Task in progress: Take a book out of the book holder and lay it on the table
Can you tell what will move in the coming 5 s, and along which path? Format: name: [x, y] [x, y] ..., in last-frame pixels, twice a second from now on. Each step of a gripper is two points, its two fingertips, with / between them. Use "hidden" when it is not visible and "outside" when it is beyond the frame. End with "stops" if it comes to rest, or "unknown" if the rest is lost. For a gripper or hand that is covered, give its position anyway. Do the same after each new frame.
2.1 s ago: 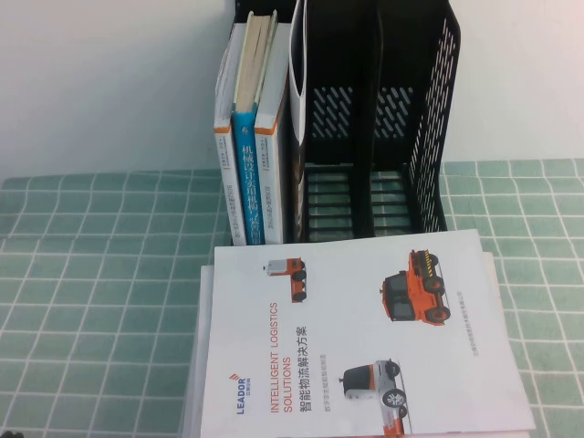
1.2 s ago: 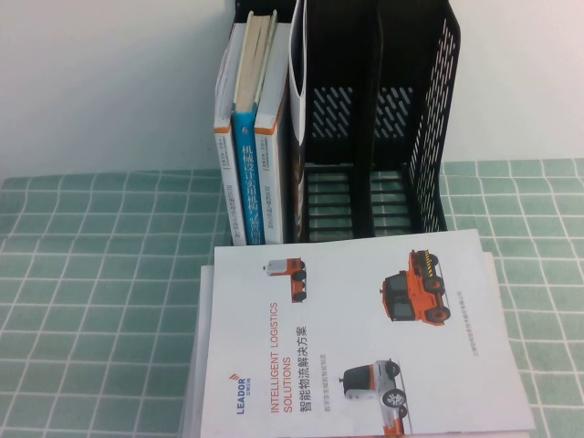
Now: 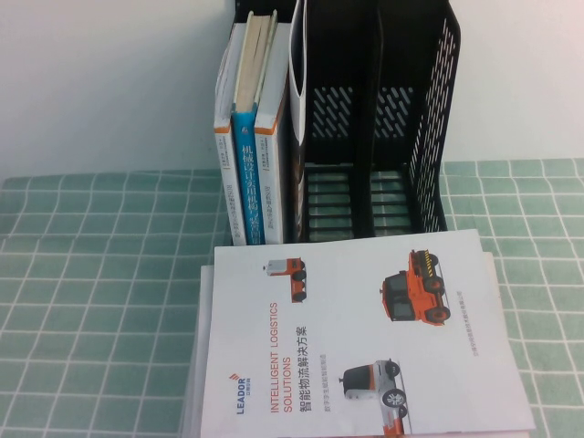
robot's left gripper: outside [124, 152]/[124, 152] [278, 189]/[278, 189] [288, 191]/[288, 191] [304, 229]/[304, 229] [305, 232]/[305, 232] [289, 193]/[289, 193] [324, 164]/[324, 164] [323, 166]/[323, 166] [277, 154]/[277, 154] [286, 166]/[286, 166]
robot's right gripper: outside outside outside outside [577, 250]/[577, 250] outside [425, 197]/[425, 197] [349, 205]/[363, 193] [337, 203]/[357, 187] [318, 189]/[339, 173] [289, 173]/[312, 159]

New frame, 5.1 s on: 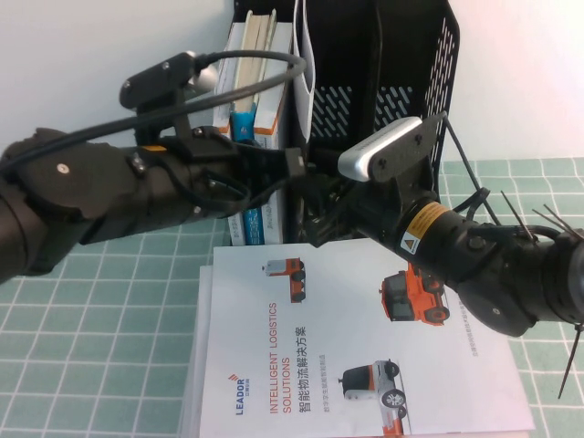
thin AgileX brochure: [302, 120] [313, 115] [334, 96] [382, 80] [459, 184] [370, 312] [364, 324] [358, 335] [354, 342] stops
robot's left gripper: [298, 170]/[298, 170] [294, 153]/[294, 153] [301, 138]/[302, 138] [299, 78]/[299, 78] [316, 169]/[316, 169] [306, 200]/[306, 200] [275, 239]/[275, 239] [274, 242]/[274, 242] [267, 243]/[267, 243] [42, 166]/[42, 166] [18, 361]/[18, 361]
robot's right gripper: [292, 170]/[315, 156] [300, 169]/[317, 159] [334, 99]/[338, 97] [436, 26]/[438, 24] [490, 175]/[492, 172] [320, 354]/[321, 352] outside [283, 375]/[283, 361] outside outside outside

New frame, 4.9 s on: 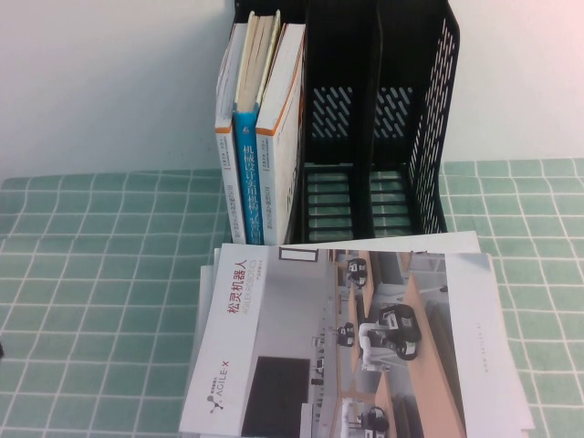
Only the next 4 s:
robot's left gripper: outside [72, 427]/[72, 427] outside outside outside stops

